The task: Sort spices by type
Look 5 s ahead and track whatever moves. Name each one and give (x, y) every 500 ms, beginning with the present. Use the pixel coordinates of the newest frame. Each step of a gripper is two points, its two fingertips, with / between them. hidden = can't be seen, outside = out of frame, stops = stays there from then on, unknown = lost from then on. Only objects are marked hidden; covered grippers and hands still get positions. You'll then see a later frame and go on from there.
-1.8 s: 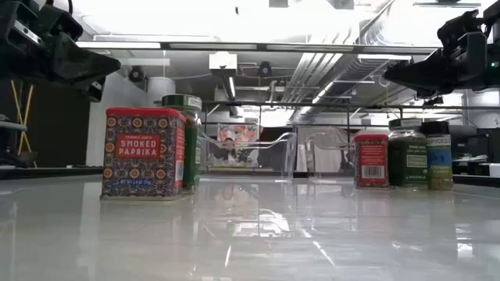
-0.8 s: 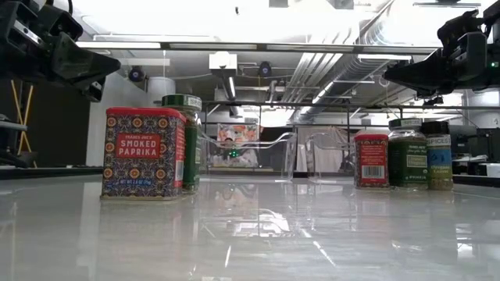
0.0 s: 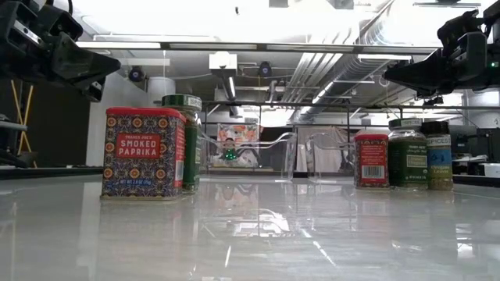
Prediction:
black-lidded oregano jar with blue label: (437, 155) (437, 155) (437, 155) (437, 155) (437, 155) (437, 155) (437, 155) (437, 155) (425, 141) (404, 118) (387, 100)
robot's right gripper: (383, 78)/(383, 78) (383, 78)/(383, 78) (383, 78)/(383, 78) outside (364, 29)/(371, 39) (425, 76)/(424, 85) (436, 97)/(420, 106) (447, 130)/(425, 133) (443, 143)/(421, 144) (437, 80)/(426, 85) (376, 111)/(384, 108)

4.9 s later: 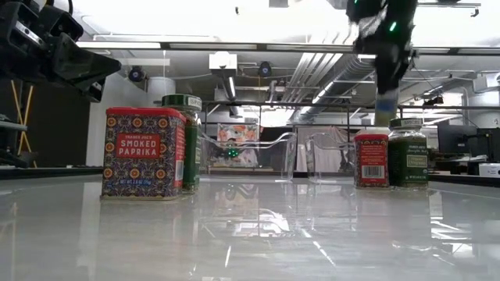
robot's left gripper: (118, 67)/(118, 67) (118, 67)/(118, 67) (118, 67)/(118, 67) (118, 67)/(118, 67) (123, 61)/(123, 61) outside (136, 39)/(136, 39) outside outside stops
robot's right gripper: (381, 98)/(388, 96) (366, 141)/(379, 138) (362, 128)/(376, 125) (322, 71)/(330, 86) (321, 39)/(328, 63) (298, 39)/(309, 61) (297, 42)/(305, 62) (298, 43)/(303, 62) (298, 51)/(303, 65) (295, 49)/(299, 64) (293, 26)/(299, 49)

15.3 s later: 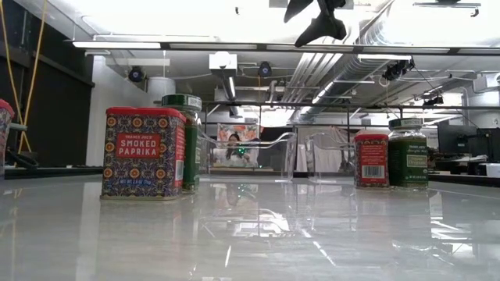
robot's left gripper: outside outside outside outside (222, 35)/(226, 27) (237, 48)/(240, 43) (240, 43)/(242, 39) stops
robot's right gripper: (285, 25)/(296, 46) (285, 25)/(296, 46) (281, 21)/(292, 43) outside outside outside/(269, 17) outside/(260, 13) (263, 8)/(269, 31) outside/(264, 26) (245, 9)/(254, 30) (245, 15)/(251, 26)

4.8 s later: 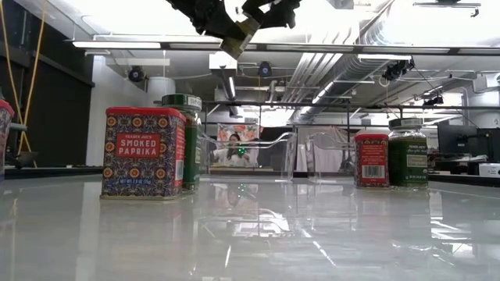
black-lidded spice jar with olive label: (242, 31) (242, 31) (286, 55) (354, 98) (381, 136) hidden hidden hidden hidden hidden hidden
robot's left gripper: (241, 40)/(242, 39) (240, 39)/(243, 37) (201, 52)/(207, 52) (190, 59)/(201, 42) (193, 51)/(205, 33) (192, 56)/(203, 36) (194, 50)/(204, 30) (185, 58)/(193, 39) (200, 74)/(208, 56) (194, 77)/(202, 59) (191, 79)/(199, 62)
robot's right gripper: (244, 11)/(251, 28) (246, 16)/(251, 25) (275, 39)/(279, 45) (358, 93)/(368, 94) (376, 126)/(388, 125) (367, 134)/(383, 133) (358, 103)/(373, 105) (326, 61)/(335, 78) (387, 56)/(382, 73) (401, 91)/(385, 101) (414, 121)/(395, 128)

